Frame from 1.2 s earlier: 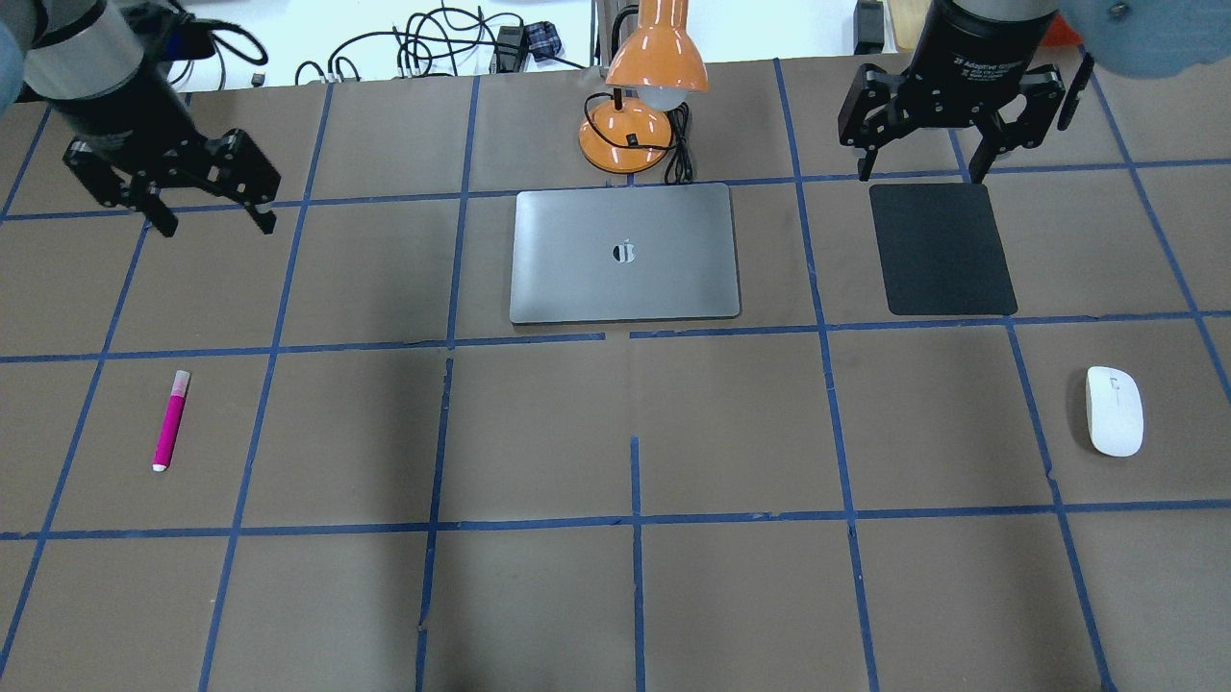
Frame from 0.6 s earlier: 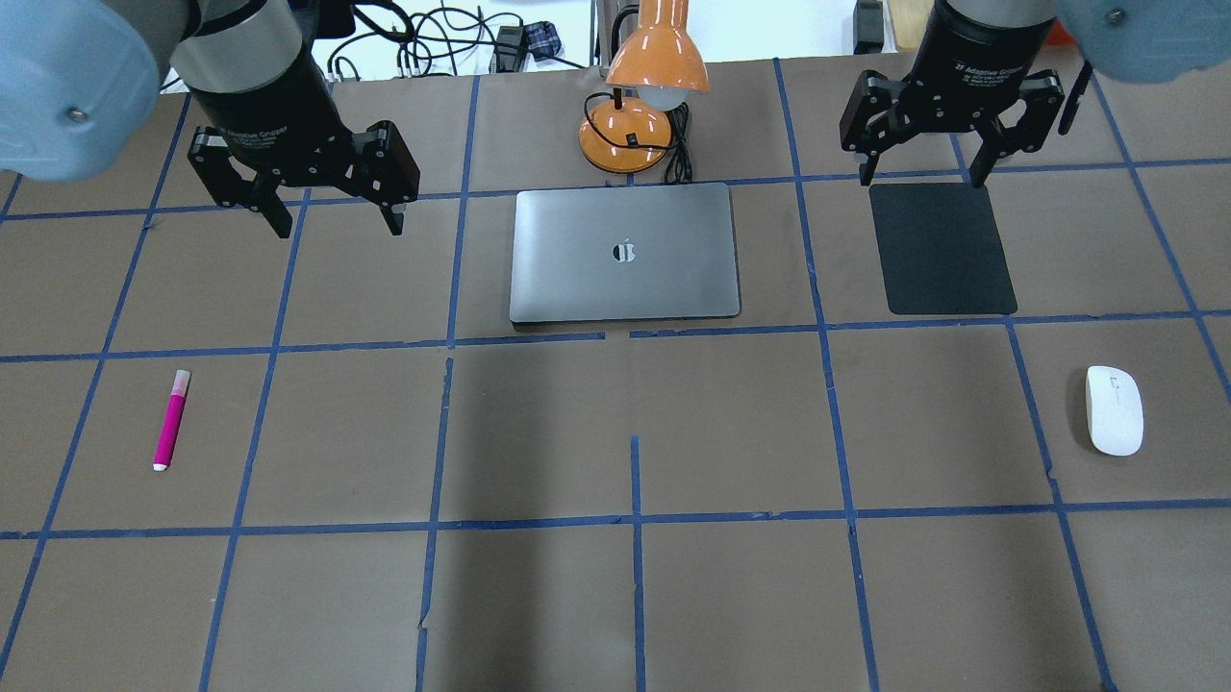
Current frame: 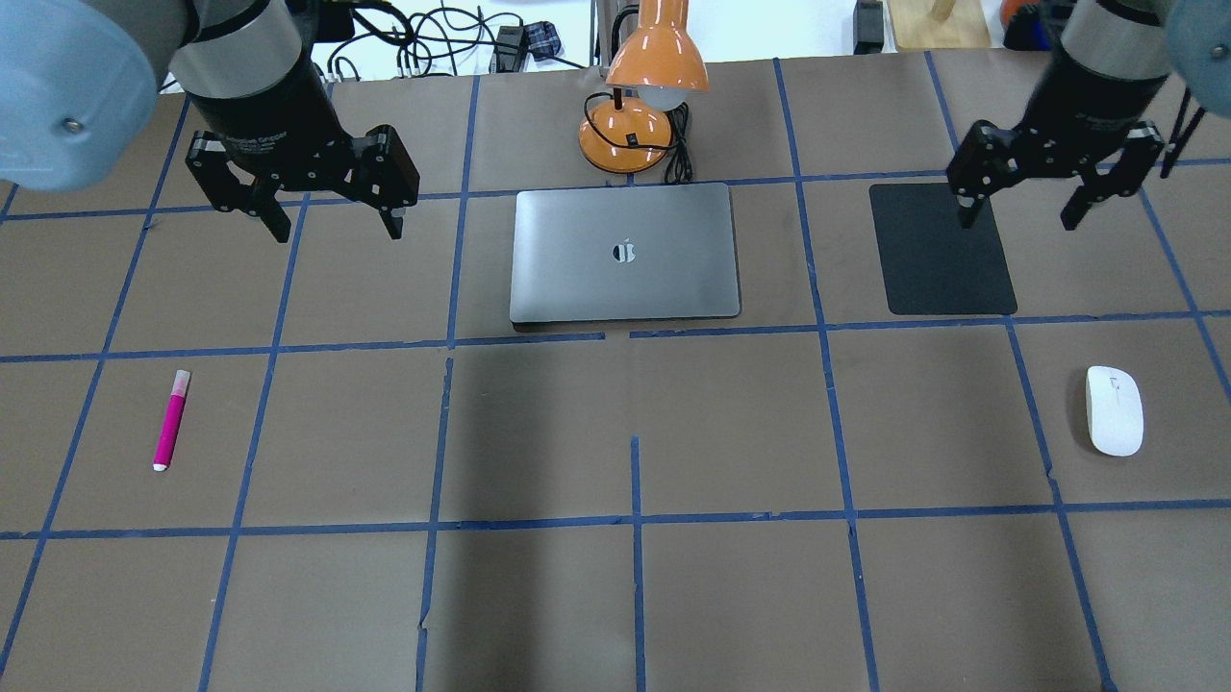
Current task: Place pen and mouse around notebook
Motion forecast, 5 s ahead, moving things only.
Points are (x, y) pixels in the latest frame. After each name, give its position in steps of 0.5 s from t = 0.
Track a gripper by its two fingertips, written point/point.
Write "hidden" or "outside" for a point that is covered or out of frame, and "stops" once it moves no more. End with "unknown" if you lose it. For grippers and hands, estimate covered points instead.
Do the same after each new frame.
pink pen: (171, 421) (171, 421) (171, 421) (171, 421) (171, 421) (175, 420) (177, 405) (294, 394) (421, 383) (542, 379) (613, 400)
white computer mouse: (1114, 411) (1114, 411) (1114, 411) (1114, 411) (1114, 411) (1114, 410) (1115, 366) (1060, 320) (1001, 273) (951, 235) (946, 238)
robot's left gripper: (292, 235)/(394, 232) (176, 243)/(276, 238) (64, 340)/(142, 341) (121, 410)/(186, 417) (141, 422)/(198, 431) (168, 430)/(181, 431) (169, 416)/(181, 417) (243, 392)/(256, 389) (392, 377)/(402, 369) (548, 384)/(553, 372) (623, 411)/(625, 400)
robot's right gripper: (965, 224)/(1060, 226) (1075, 311)/(1158, 313) (1079, 390)/(1158, 396) (1077, 411)/(1155, 417) (1074, 409)/(1151, 413) (1077, 406)/(1141, 409) (1085, 367)/(1137, 369) (986, 241)/(1035, 241) (936, 220)/(979, 220) (925, 235)/(968, 235) (914, 218)/(980, 216)

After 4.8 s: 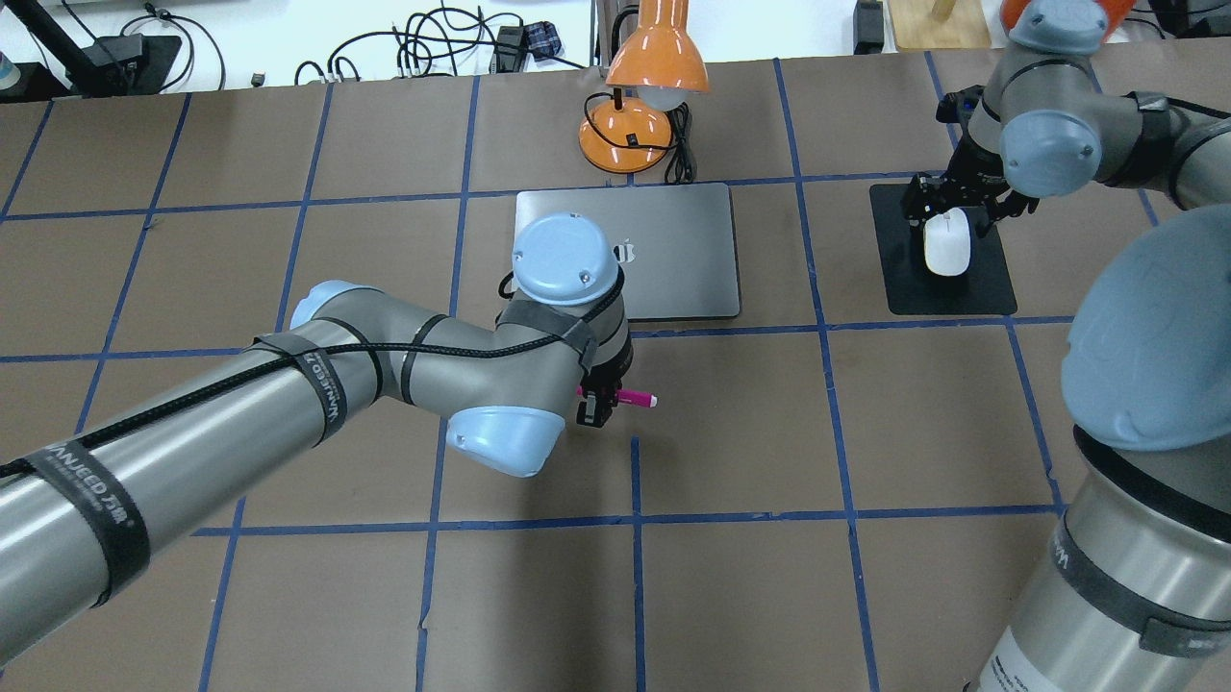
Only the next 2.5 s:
pink pen: (604, 394) (630, 411) (633, 418) stops
robot's left gripper: (609, 400)/(611, 388) (639, 421)/(641, 409) (639, 428)/(644, 401) (605, 396)/(636, 332) (449, 317)/(535, 286) (322, 286)/(423, 266)
robot's right gripper: (917, 233)/(974, 233) (909, 178)/(979, 173) (872, 151)/(956, 141) (862, 154)/(964, 143) (847, 160)/(950, 160) (846, 161)/(948, 161)

